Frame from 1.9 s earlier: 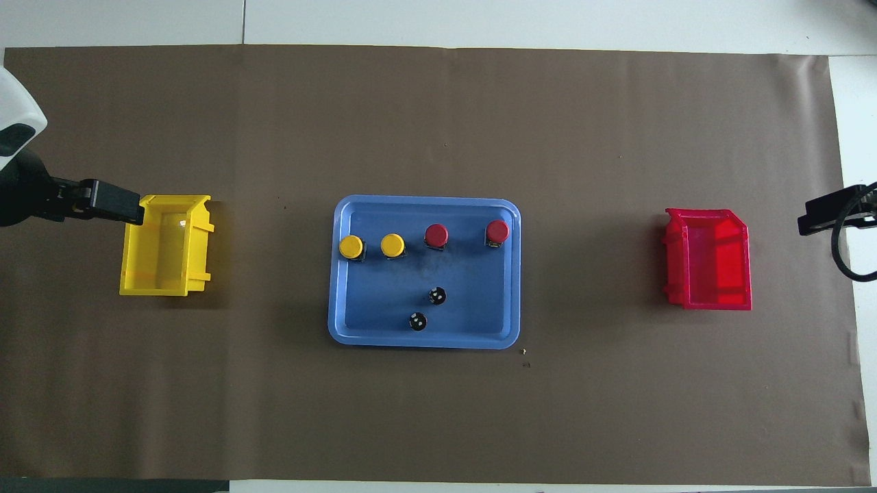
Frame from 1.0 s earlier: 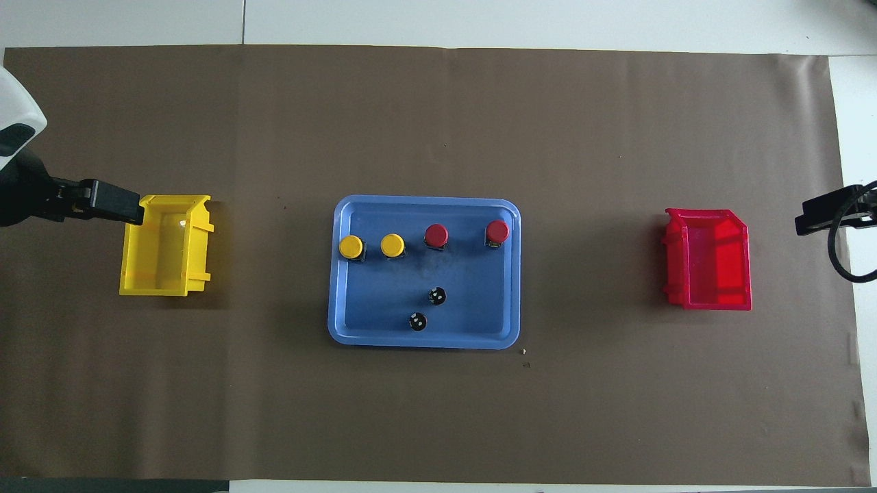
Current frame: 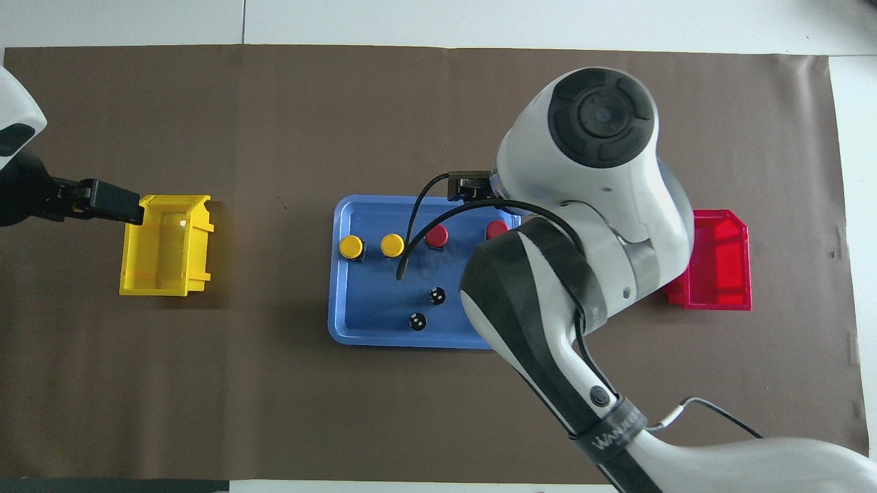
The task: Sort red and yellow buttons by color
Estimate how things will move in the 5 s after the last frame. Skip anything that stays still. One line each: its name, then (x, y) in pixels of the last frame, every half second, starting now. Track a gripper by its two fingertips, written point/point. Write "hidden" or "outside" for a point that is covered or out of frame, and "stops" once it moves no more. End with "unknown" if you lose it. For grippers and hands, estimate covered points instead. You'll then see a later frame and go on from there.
red button: (496, 233) (496, 233) hidden hidden hidden hidden (721, 270) (714, 273) hidden hidden hidden
yellow button: (351, 248) (351, 248) (351, 248) (351, 248) (351, 248) (351, 248) (351, 248) (351, 248) (328, 246) (218, 238) (150, 243)
robot's left gripper: (134, 214)/(59, 211) (109, 211)/(34, 212) (119, 212)/(44, 214) (131, 218)/(59, 220) (181, 208)/(112, 210) (346, 234)/(302, 238) (362, 238)/(324, 241) (360, 243)/(337, 246) (357, 242)/(334, 246) (201, 224)/(173, 227) (146, 237)/(121, 240)
robot's right gripper: (524, 201)/(464, 199) (523, 220)/(471, 221) (521, 230)/(474, 232) (517, 229)/(478, 232) (520, 212)/(497, 213) (706, 228)/(679, 234) (753, 262)/(730, 268) (730, 266)/(708, 273) (720, 274)/(699, 281) (748, 259)/(702, 274) (599, 203)/(538, 210)

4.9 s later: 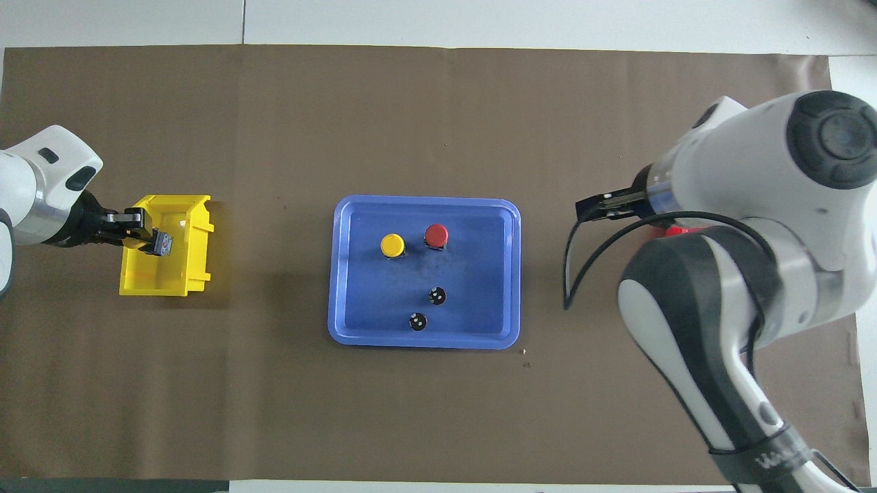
red button: (436, 237) (436, 237) hidden hidden hidden hidden (710, 229) (708, 234) stops
yellow button: (148, 241) (158, 252) (160, 265) (160, 266) (160, 266) (160, 266) hidden (160, 266) stops
yellow button: (392, 245) (392, 245) (392, 245) (392, 245) (392, 245) (392, 245) (392, 245) (392, 245) hidden (282, 199) (220, 201)
robot's left gripper: (145, 233)/(119, 235) (155, 245)/(131, 248) (161, 259)/(138, 263) (161, 240)/(111, 247) (100, 209)/(29, 213) (197, 204)/(132, 201) (378, 215)/(324, 219) (421, 237)/(370, 242) (409, 245)/(387, 248) (351, 207)/(326, 211) (169, 181)/(144, 182)
robot's right gripper: (662, 202)/(602, 214) (474, 214)/(419, 213) (461, 224)/(414, 224) (455, 233)/(419, 233) (455, 223)/(432, 223) (689, 201)/(663, 205) (739, 220)/(715, 226) (737, 225)/(714, 231) (724, 232)/(702, 237) (719, 234)/(698, 239) (730, 233)/(695, 242)

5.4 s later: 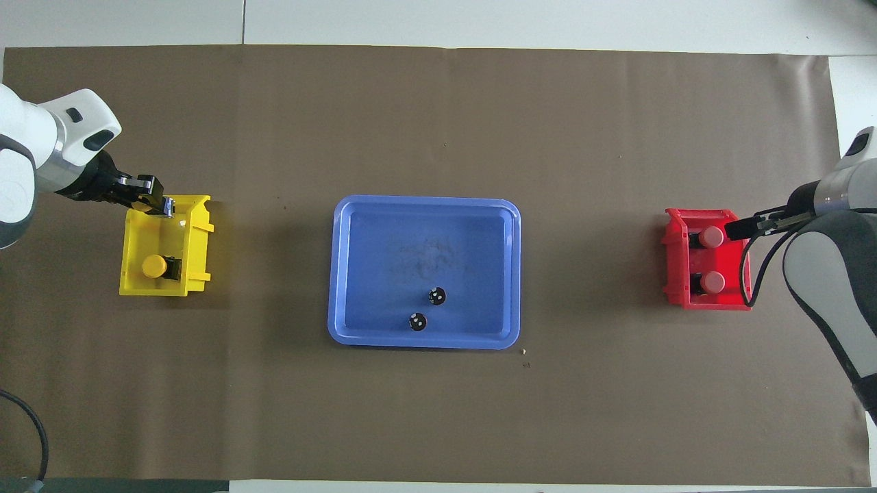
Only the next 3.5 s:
robot's left gripper: (157, 203)/(134, 201) (163, 215)/(141, 213) (174, 221)/(152, 219) (172, 211)/(141, 209) (159, 188)/(105, 184) (143, 173)/(82, 168) (114, 184)/(42, 179) unknown
robot's right gripper: (782, 215)/(731, 228) (874, 208)/(801, 214) outside/(807, 210) outside/(815, 209) outside/(805, 214) outside/(810, 214) outside/(802, 216) unknown

